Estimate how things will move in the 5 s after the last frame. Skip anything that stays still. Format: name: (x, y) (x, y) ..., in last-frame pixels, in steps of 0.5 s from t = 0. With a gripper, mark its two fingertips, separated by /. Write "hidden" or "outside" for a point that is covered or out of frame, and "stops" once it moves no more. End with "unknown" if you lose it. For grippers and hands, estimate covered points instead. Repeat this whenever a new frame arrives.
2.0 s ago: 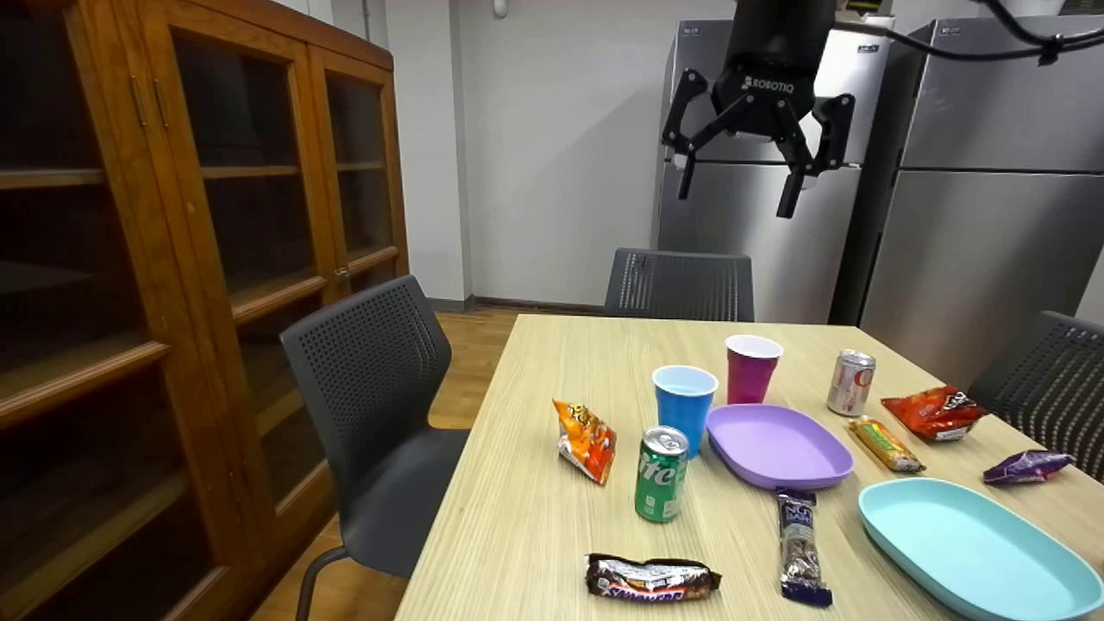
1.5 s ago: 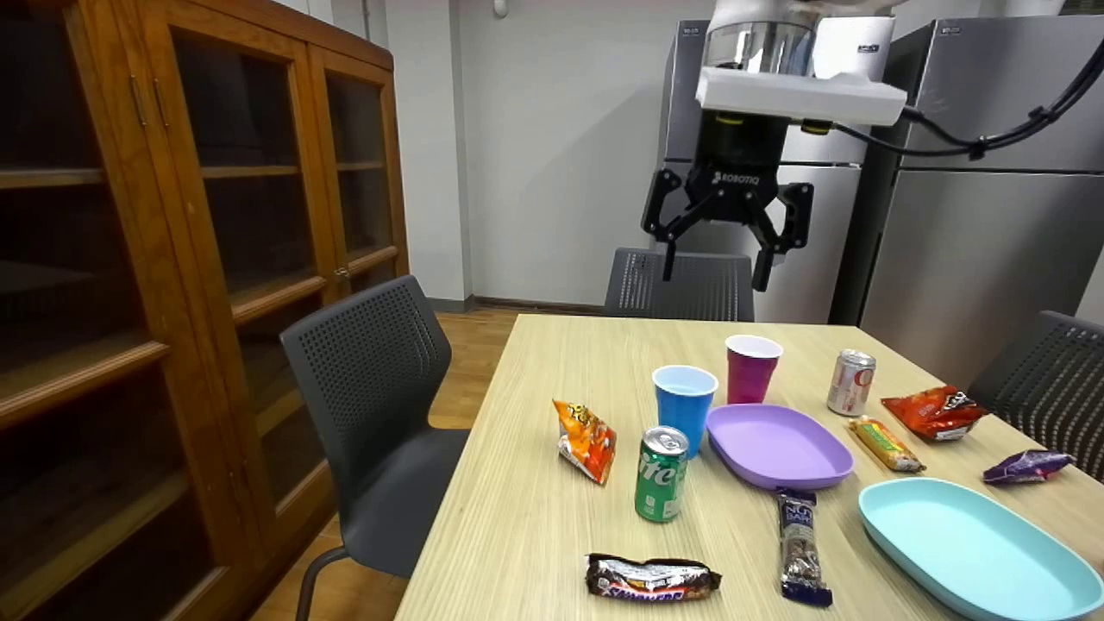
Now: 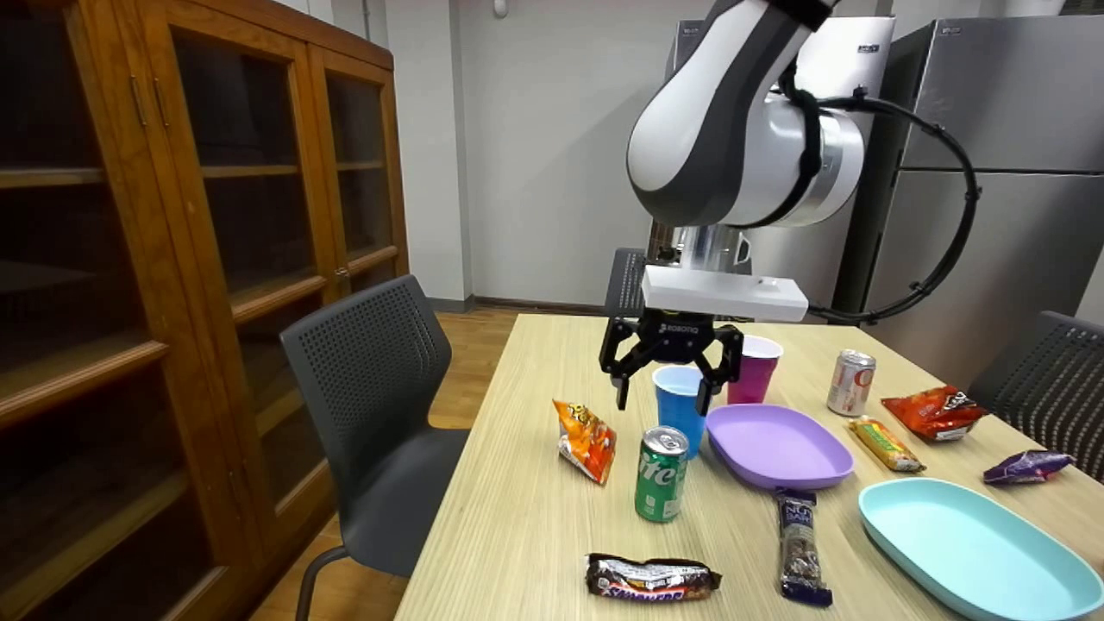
green Sprite can: (661, 474) (661, 474) (661, 474) (661, 474) (661, 474) (662, 474) (667, 471) (665, 464) (680, 452) (713, 437) (764, 435)
gripper: (696, 410)/(623, 408) (693, 416)/(622, 414) (692, 422)/(622, 420) (697, 437)/(627, 436) (709, 455)/(639, 456) (703, 460)/(641, 462) (693, 462)/(649, 464) (692, 459)/(648, 462) (694, 434)/(649, 436) (730, 418)/(683, 415) (792, 429)/(741, 421)

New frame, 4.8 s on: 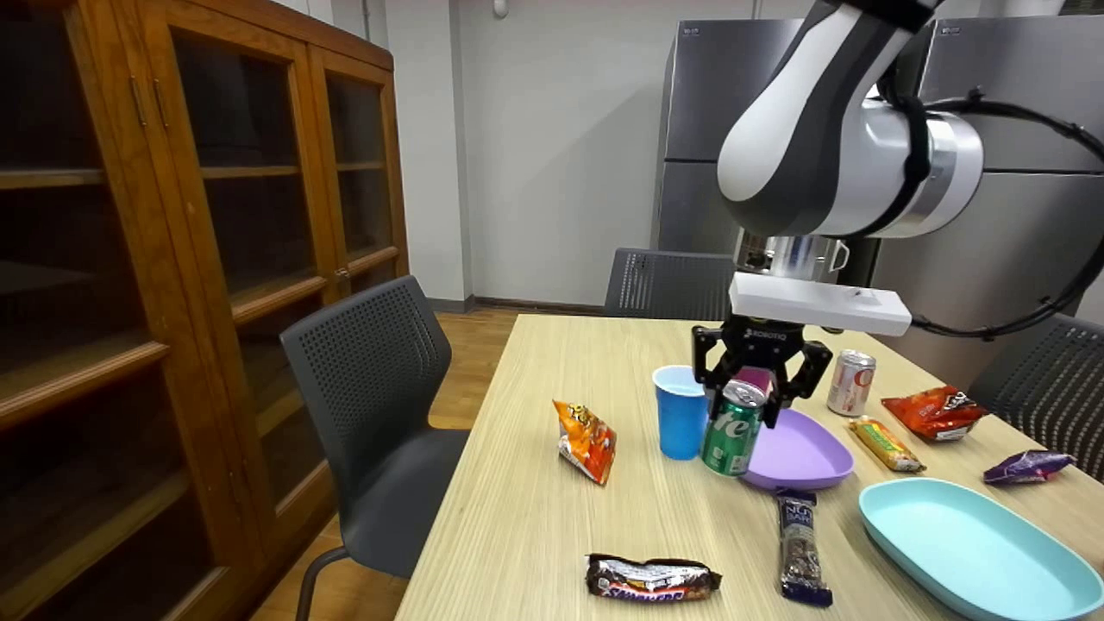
green Sprite can: (733, 428) (809, 446) (887, 461) (940, 469) (962, 485) (975, 503) (984, 520) (988, 537) (991, 540) stops
gripper: (763, 422)/(714, 417) (839, 441)/(784, 431) (921, 460)/(858, 444) (977, 468)/(910, 448) (1010, 487)/(938, 464) (1016, 503)/(942, 479) (1025, 522)/(949, 497) (1029, 539)/(953, 513) (1044, 527)/(929, 490) (1043, 479)/(929, 450) (1061, 454)/(943, 429)

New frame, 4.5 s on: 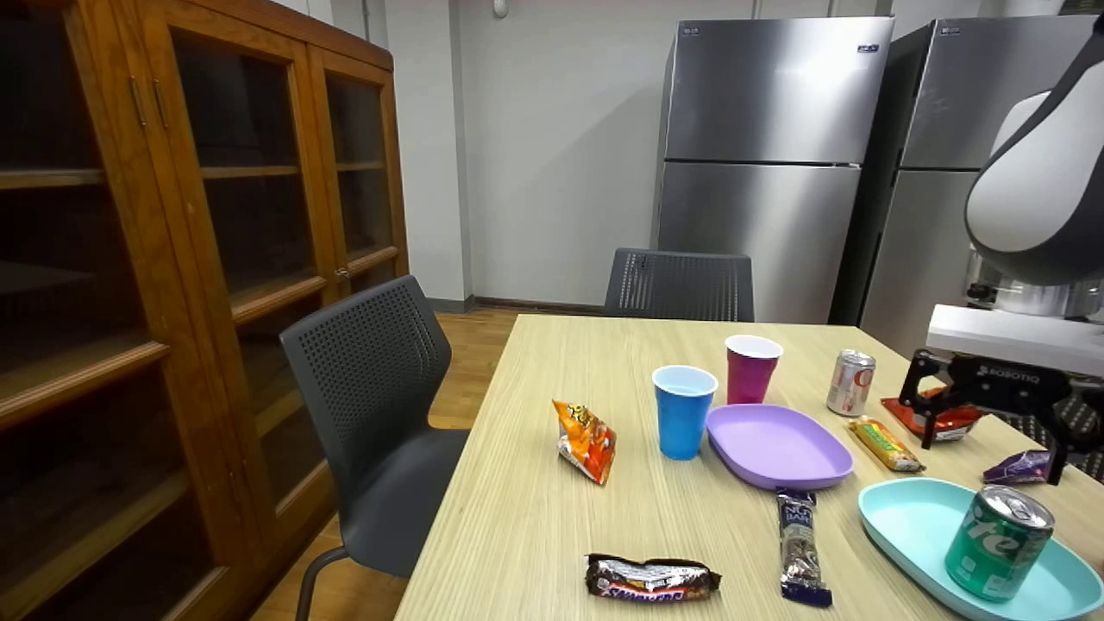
gripper: (1044, 476)/(930, 448) (1061, 454)/(942, 428) (1061, 455)/(943, 429) (1066, 456)/(947, 429) outside/(1006, 423) outside/(1069, 416) outside outside outside outside outside

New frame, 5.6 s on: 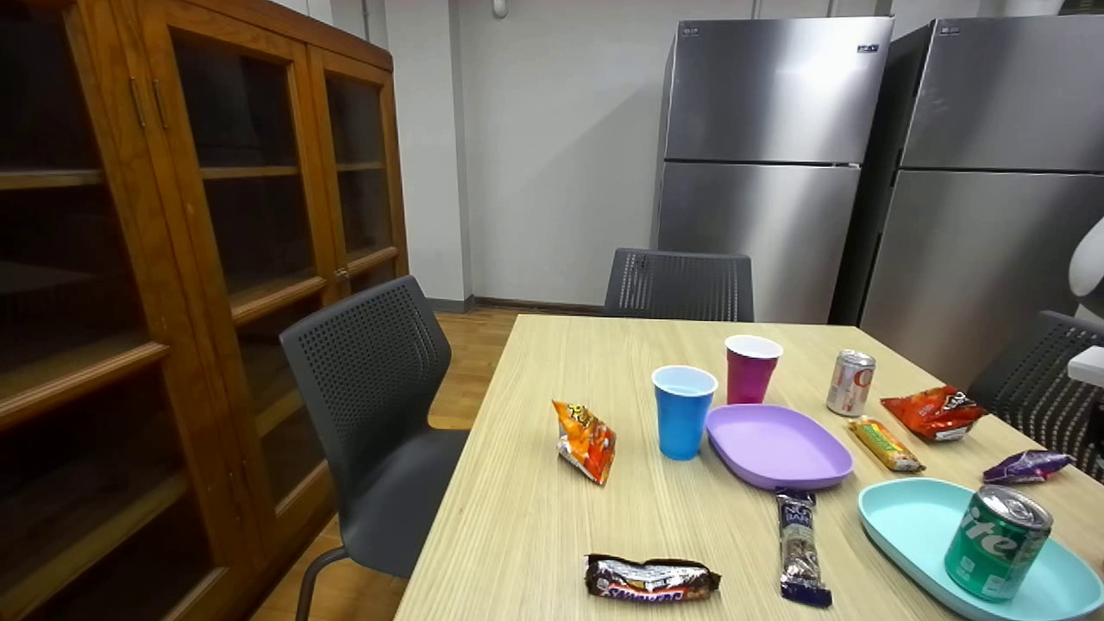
orange soda can: hidden hidden hidden (1097, 483) (1082, 493) (1058, 507) (1048, 516) (1057, 532) (1064, 545) stops
gripper: outside outside outside outside/(1102, 454) outside/(1063, 457) outside/(1028, 477) (1098, 513)/(1018, 481) outside/(1024, 497) outside/(1018, 479) outside/(1065, 448) outside/(1056, 428)

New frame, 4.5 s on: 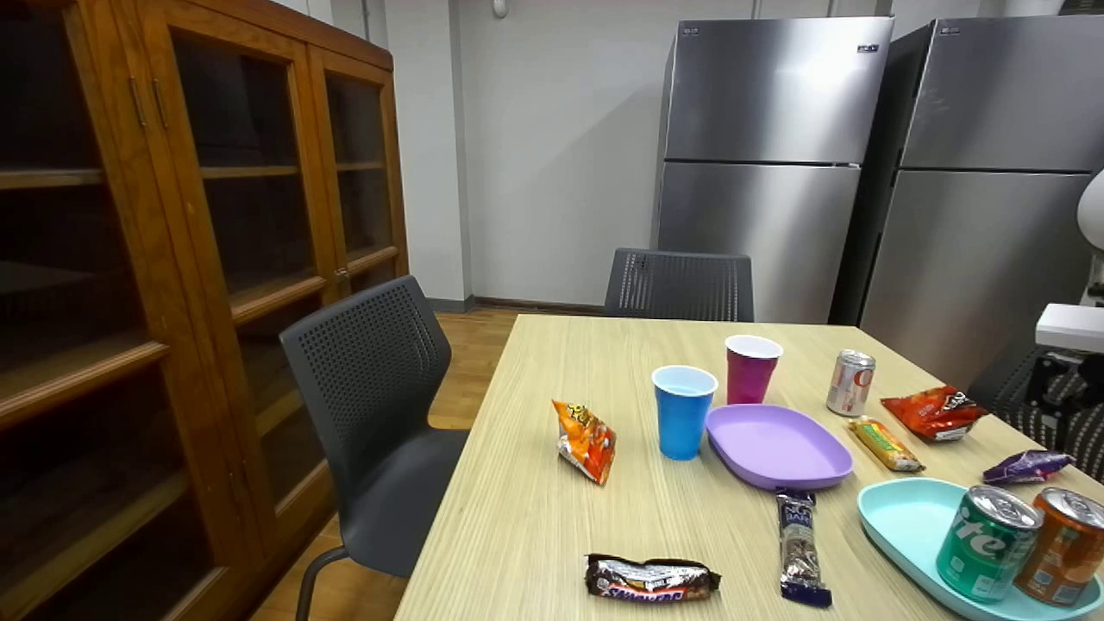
gripper: outside/(1065, 451) outside/(1056, 427) outside/(1052, 427) outside/(1001, 417) (1059, 431)/(960, 420) (989, 435)/(908, 428) (949, 437)/(879, 430) (946, 436)/(876, 430) (946, 438)/(876, 431) (943, 440)/(876, 435) (935, 441)/(870, 438)

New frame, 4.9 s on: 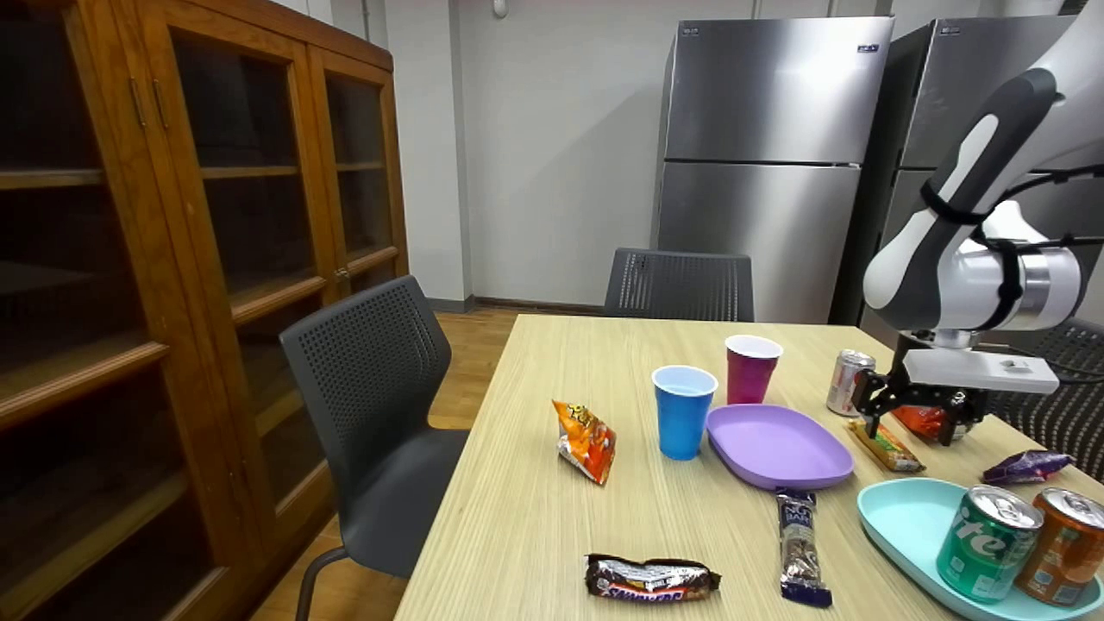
yellow and green granola bar: (885, 445) (887, 445) (889, 445) (891, 444) (891, 440) (882, 433) (873, 426) (855, 425) (827, 431) (799, 437) (782, 444)
gripper: (939, 442)/(873, 438) (928, 443)/(865, 439) (923, 446)/(862, 443) (902, 451)/(874, 449) (906, 443)/(879, 442) (905, 436)/(877, 435) (888, 434)/(861, 433) (854, 423)/(828, 424) (811, 423)/(787, 424) (797, 436)/(773, 438) (787, 447)/(764, 449)

